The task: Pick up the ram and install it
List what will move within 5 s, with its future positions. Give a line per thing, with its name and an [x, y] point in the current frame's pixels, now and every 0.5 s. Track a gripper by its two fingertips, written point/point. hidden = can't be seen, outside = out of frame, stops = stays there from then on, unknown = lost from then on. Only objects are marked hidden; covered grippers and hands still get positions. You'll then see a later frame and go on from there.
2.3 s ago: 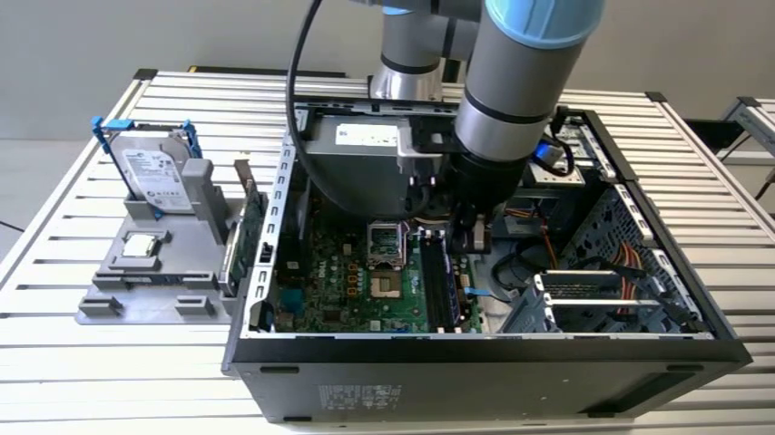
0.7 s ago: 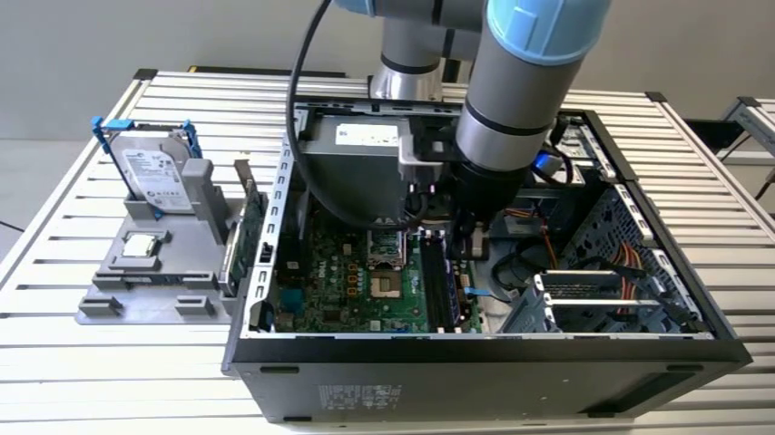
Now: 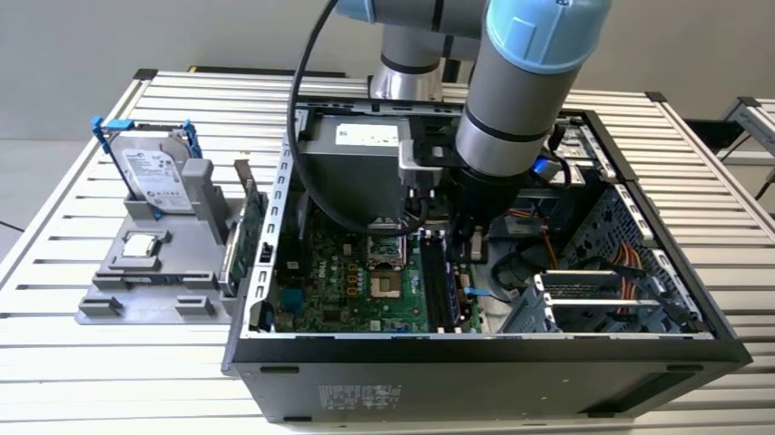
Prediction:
gripper: [453, 258]/[453, 258] [453, 260]/[453, 260] [452, 261]/[452, 261] [452, 261]/[452, 261] [452, 262]/[452, 262] [451, 261]/[451, 261] [453, 257]/[453, 257] [455, 249]/[455, 249] [459, 240]/[459, 240] [461, 233]/[461, 233] [463, 226]/[463, 226]

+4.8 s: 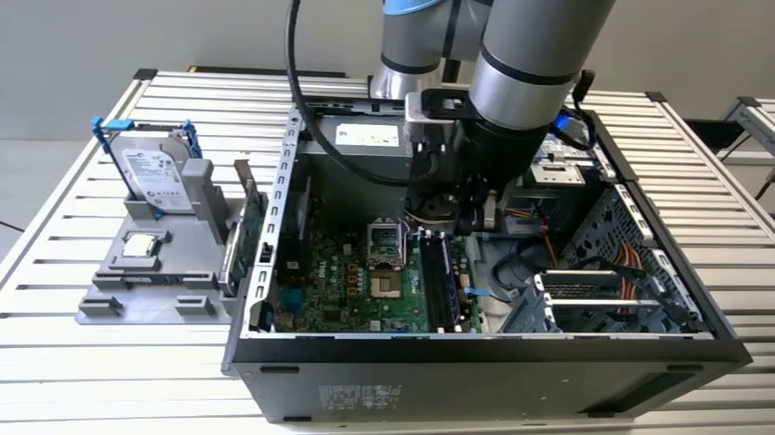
gripper: [462, 230]/[462, 230] [466, 220]/[466, 220] [470, 208]/[470, 208] [474, 195]/[474, 195] [479, 182]/[479, 182] [483, 169]/[483, 169] [488, 156]/[488, 156] stops

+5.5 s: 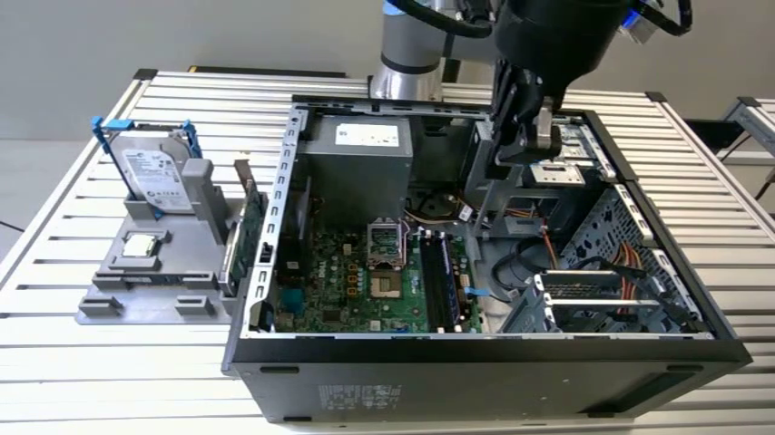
gripper: [495, 175]/[495, 175] [497, 189]/[497, 189] [496, 198]/[496, 198] [493, 204]/[493, 204] [491, 210]/[491, 210] [488, 216]/[488, 216] [486, 222]/[486, 222] [479, 228]/[479, 228] [466, 234]/[466, 234] [464, 240]/[464, 240] [467, 256]/[467, 256]

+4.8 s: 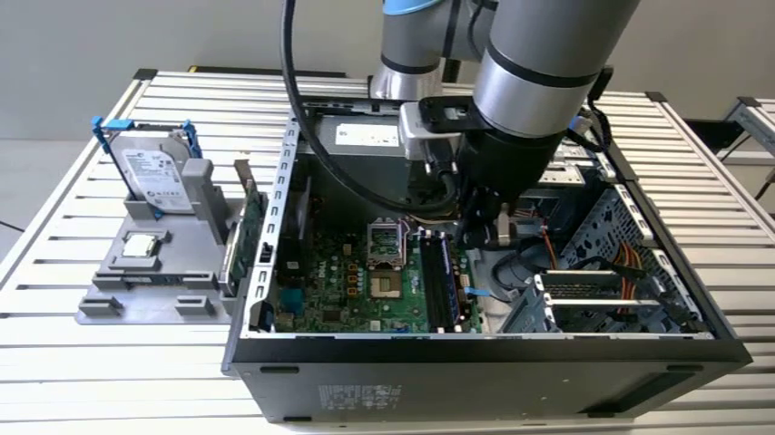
gripper: [464, 246]/[464, 246] [471, 269]/[471, 269] [474, 277]/[474, 277] [472, 282]/[472, 282] [470, 286]/[470, 286] [465, 290]/[465, 290] [459, 294]/[459, 294] [455, 297]/[455, 297] [453, 301]/[453, 301] [450, 302]/[450, 302] [452, 295]/[452, 295]

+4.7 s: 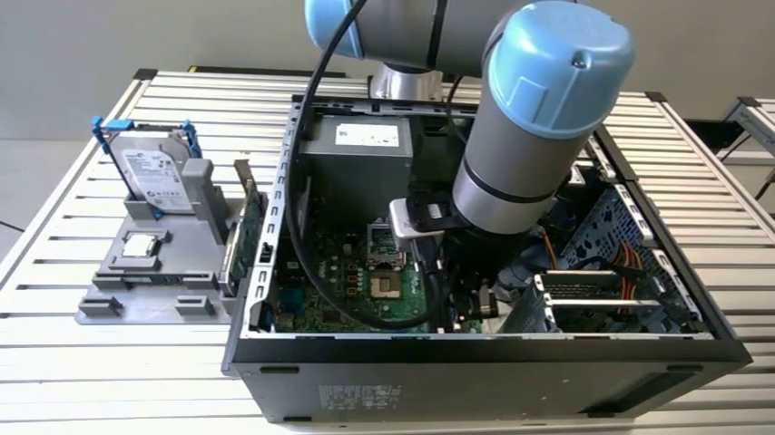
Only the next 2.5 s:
gripper: [450, 300]/[450, 300] [453, 292]/[453, 292] [455, 285]/[455, 285] [459, 277]/[459, 277] [462, 268]/[462, 268] [463, 264]/[463, 264]

